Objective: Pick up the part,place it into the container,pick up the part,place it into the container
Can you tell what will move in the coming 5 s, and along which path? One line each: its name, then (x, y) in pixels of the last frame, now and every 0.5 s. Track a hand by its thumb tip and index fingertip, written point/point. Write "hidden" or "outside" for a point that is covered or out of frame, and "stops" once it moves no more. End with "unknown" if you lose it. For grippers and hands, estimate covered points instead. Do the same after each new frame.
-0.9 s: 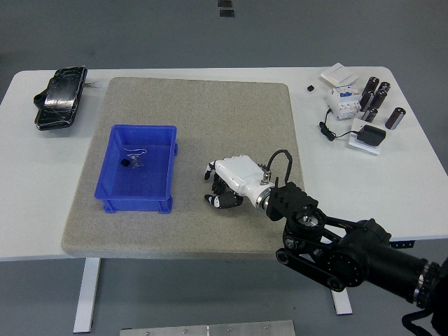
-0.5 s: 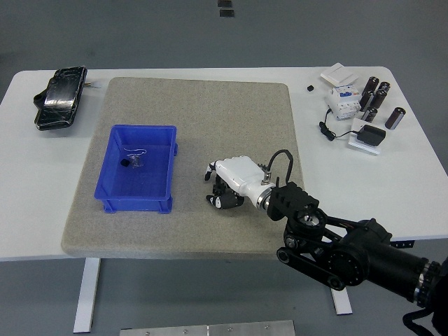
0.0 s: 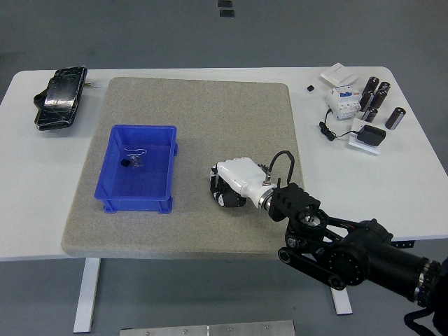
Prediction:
small black gear: (221, 187) (218, 175) (186, 159) (169, 174) (164, 178) (161, 174) (154, 187) (124, 192) (117, 192) stops
white and black robot hand: (215, 194)/(212, 188) (211, 183)/(208, 178) (178, 168)/(174, 162) (162, 185)/(157, 178) (156, 189)/(152, 182) (154, 185)/(149, 178) (153, 179)/(146, 170) (145, 168)/(151, 125) (204, 160)/(213, 121) (239, 173)/(242, 138) (253, 186)/(257, 158)

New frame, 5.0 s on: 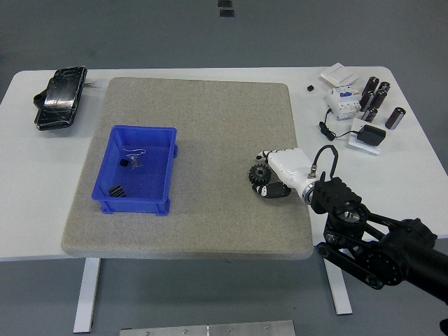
large black gear: (260, 175) (260, 175) (214, 164) (168, 167) (144, 184) (146, 176) (143, 149) stops
white and black robot hand: (253, 186)/(257, 158) (252, 184)/(255, 164) (207, 175)/(208, 152) (164, 180)/(163, 154) (138, 197)/(138, 172) (140, 191)/(135, 165) (160, 166)/(163, 129) (257, 139)/(270, 111) (266, 140)/(280, 115) (263, 138)/(272, 118) (271, 127)/(275, 112)

